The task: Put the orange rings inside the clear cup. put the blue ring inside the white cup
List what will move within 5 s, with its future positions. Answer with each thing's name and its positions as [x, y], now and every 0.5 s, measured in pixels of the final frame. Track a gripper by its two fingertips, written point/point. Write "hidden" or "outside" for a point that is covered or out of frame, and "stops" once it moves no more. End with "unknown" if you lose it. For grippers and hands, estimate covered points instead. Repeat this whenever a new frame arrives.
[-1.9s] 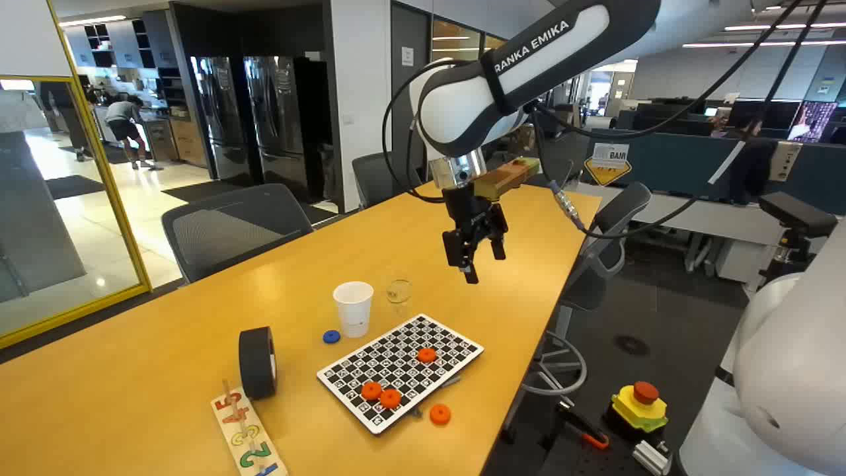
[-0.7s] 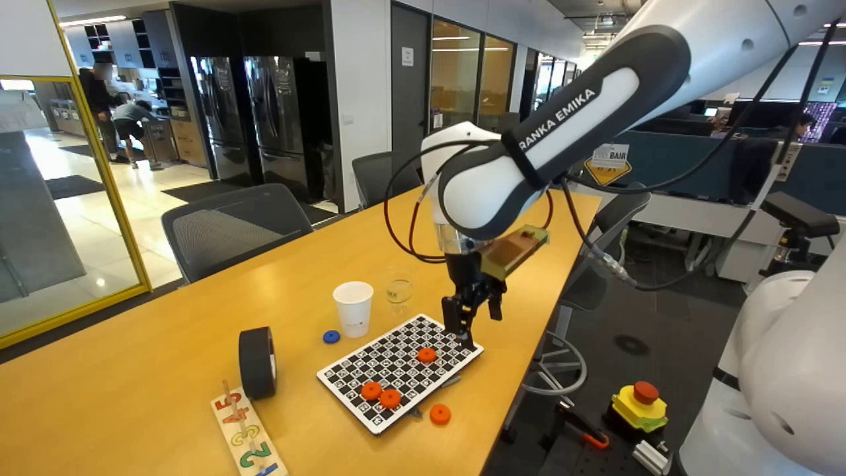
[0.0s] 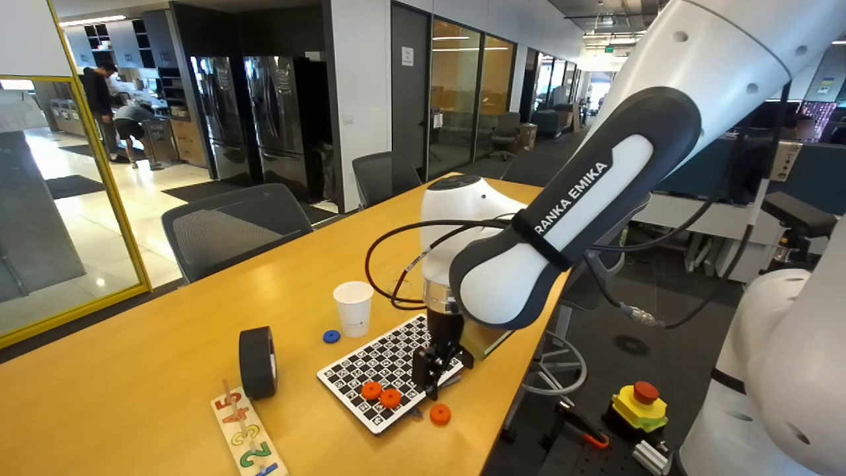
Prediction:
orange ring: [440, 414] [440, 414] [440, 414] [440, 414] [440, 414] [441, 414] [441, 414] [445, 382] [449, 339] [435, 288] [413, 265]
gripper: [466, 366]/[434, 396] [456, 382]/[421, 409] [459, 397]/[424, 423] [459, 404]/[423, 427] [459, 403]/[423, 425] [455, 404]/[426, 423] [444, 406]/[428, 417] [454, 396]/[439, 408] [454, 333]/[440, 343] [439, 282]/[426, 290] [418, 259]/[406, 265]

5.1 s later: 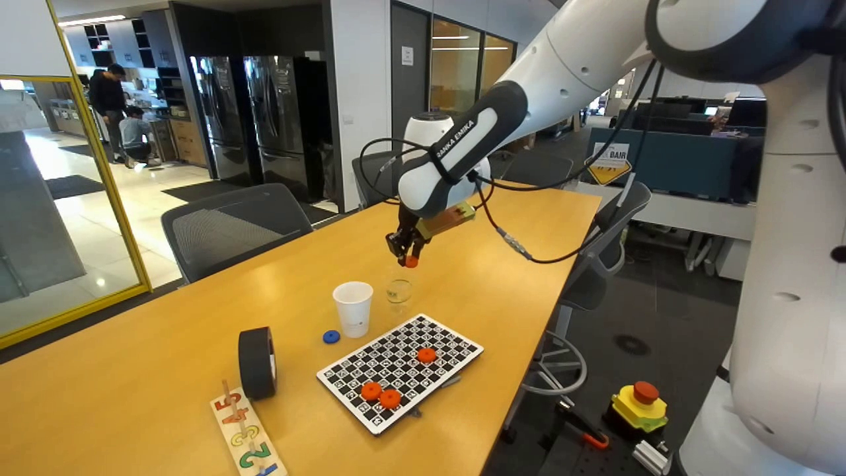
orange ring: [410, 262] [398, 262] [399, 266] [397, 281] [394, 301] [397, 311] hidden [397, 311] stops
gripper: [415, 258]/[403, 264] [402, 259]/[390, 264] [404, 262]/[393, 268] [404, 269]/[393, 275] [411, 264]/[388, 275] [421, 277]/[397, 293] [435, 315]/[410, 338] [446, 334]/[419, 357] stops

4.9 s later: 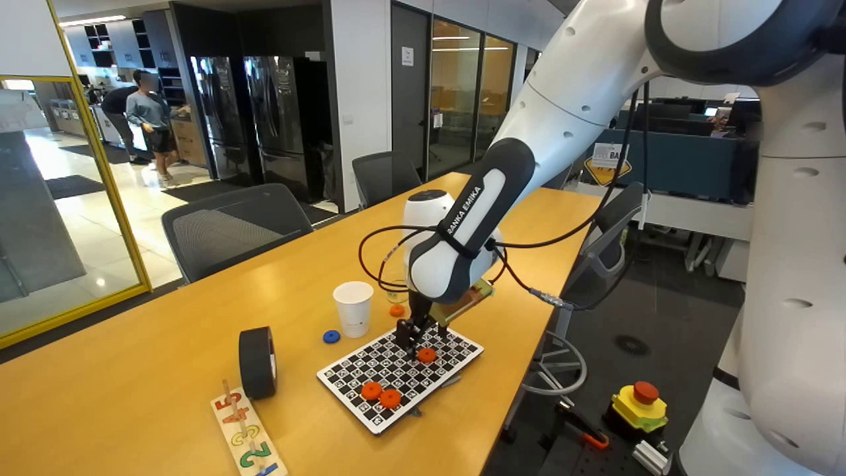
orange ring: [427, 354] [428, 353] [424, 336] [420, 313] [414, 280] [406, 268] [404, 270] [396, 303] stops
gripper: [441, 337]/[413, 358] [437, 344]/[418, 358] [432, 346]/[419, 355] [422, 302]/[409, 309] [417, 272]/[405, 278] [410, 264]/[399, 270] [408, 266]/[396, 271] [410, 254]/[388, 267] [389, 237]/[370, 258] [343, 245]/[334, 273] [316, 264]/[323, 292]

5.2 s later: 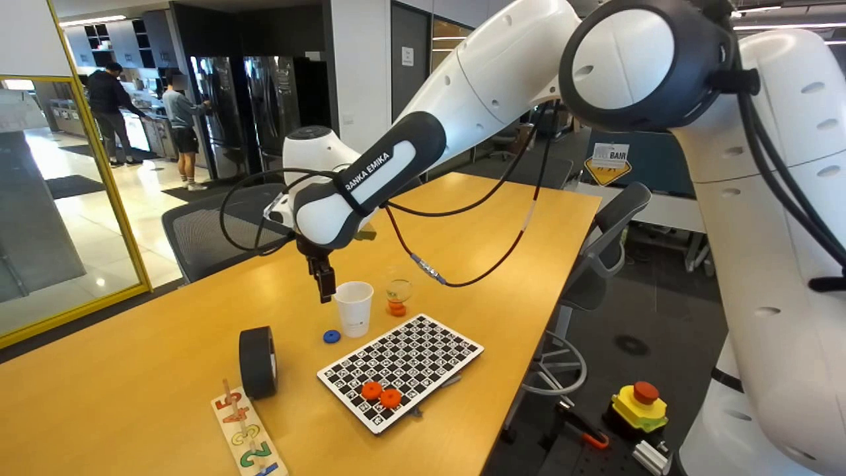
blue ring: [332, 337] [332, 337] [332, 337] [332, 337] [332, 337] [332, 337] [332, 337] [331, 337] [331, 336] [328, 334] [316, 320]
gripper: [314, 274]/[326, 300] [313, 289]/[330, 312] [314, 302]/[332, 322] [314, 313]/[331, 333] [319, 319]/[336, 339] [325, 320]/[341, 339] [327, 320]/[341, 340] [326, 322]/[339, 342] [327, 324]/[338, 343] [328, 327]/[333, 337] [317, 317]/[323, 326]

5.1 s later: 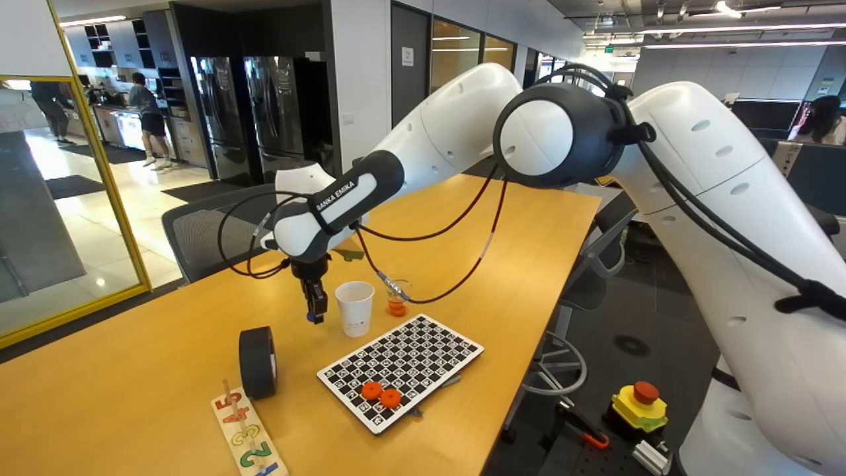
blue ring: [315, 317] [315, 283] [340, 281] [351, 288] hidden hidden hidden hidden hidden hidden hidden
gripper: [315, 312]/[320, 322] [314, 275]/[318, 286] [342, 275]/[346, 285] [353, 283]/[357, 293] [354, 273]/[359, 295] [374, 271]/[374, 298] [388, 328]/[379, 363] [396, 358]/[380, 393] [404, 372]/[385, 404] [406, 378]/[386, 410] [402, 382]/[385, 407]

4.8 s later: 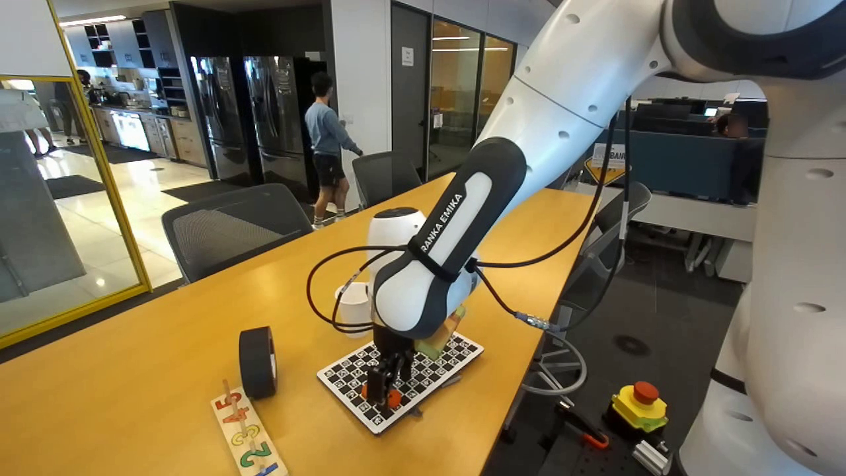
orange ring: [390, 398] [394, 370] [399, 342] [402, 305] [402, 272] [406, 267] [401, 273] [399, 283] [399, 296] hidden hidden
gripper: [404, 378]/[384, 410] [399, 385]/[388, 400] [404, 364]/[394, 377] [408, 300]/[398, 311] [408, 268]/[398, 278] [412, 265]/[402, 273] [407, 266]/[397, 274] [410, 261]/[392, 277] [405, 266]/[383, 287] [401, 312]/[377, 340] [401, 345]/[378, 377]

